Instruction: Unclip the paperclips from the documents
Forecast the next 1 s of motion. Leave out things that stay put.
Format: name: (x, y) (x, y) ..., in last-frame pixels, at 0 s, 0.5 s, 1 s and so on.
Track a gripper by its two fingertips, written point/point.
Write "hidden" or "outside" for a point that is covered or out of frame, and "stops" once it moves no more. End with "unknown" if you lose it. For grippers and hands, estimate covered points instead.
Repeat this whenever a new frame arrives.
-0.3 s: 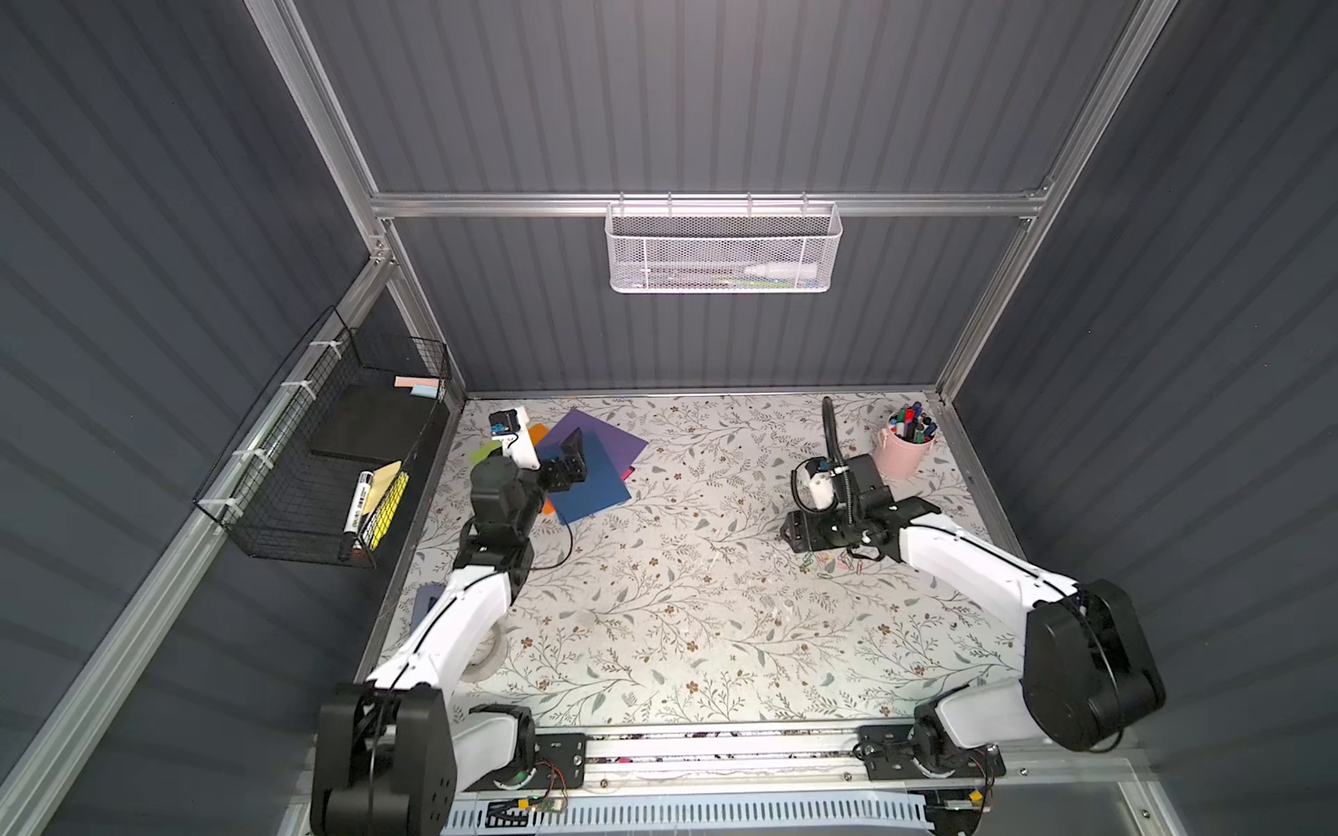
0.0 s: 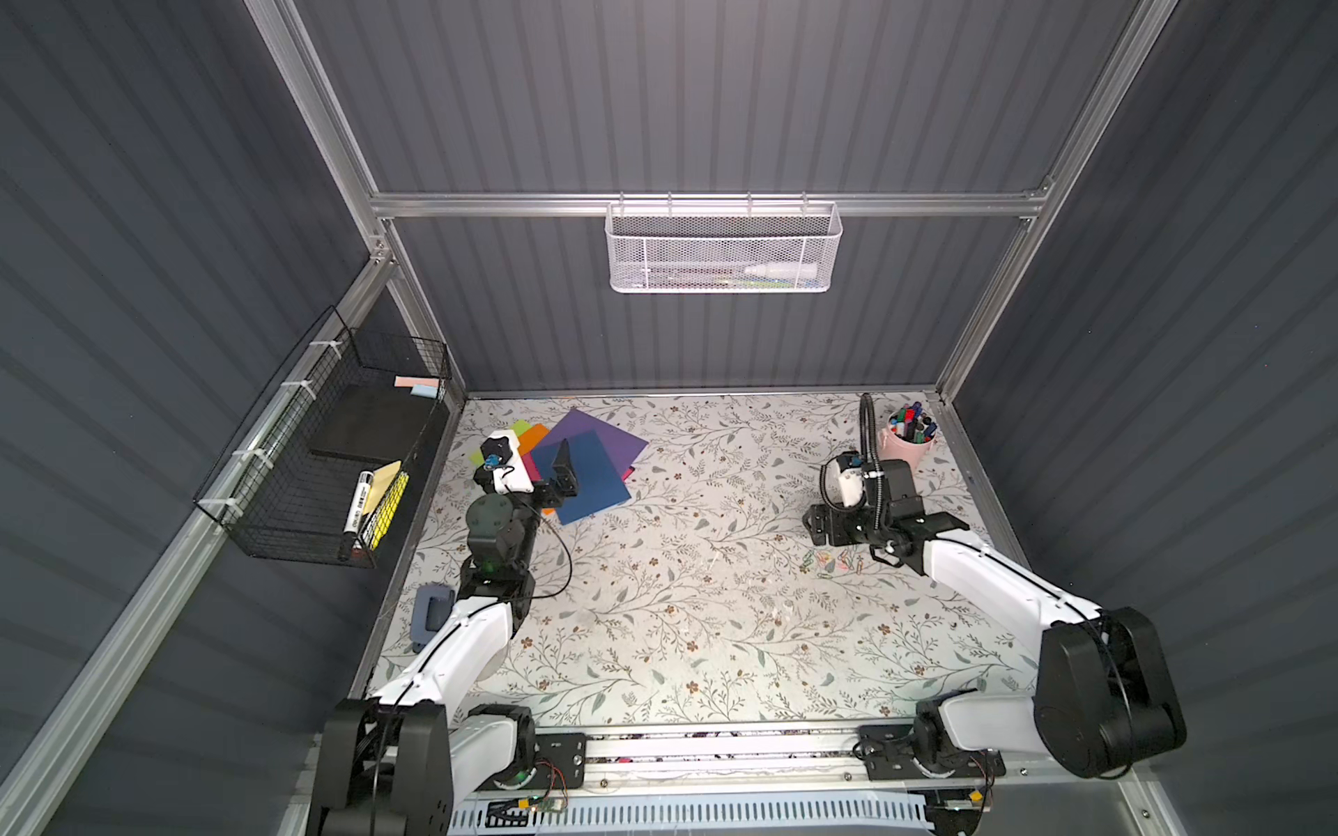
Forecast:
right gripper: (805, 518)/(813, 541) (851, 518)/(851, 543) (847, 510)/(849, 537)

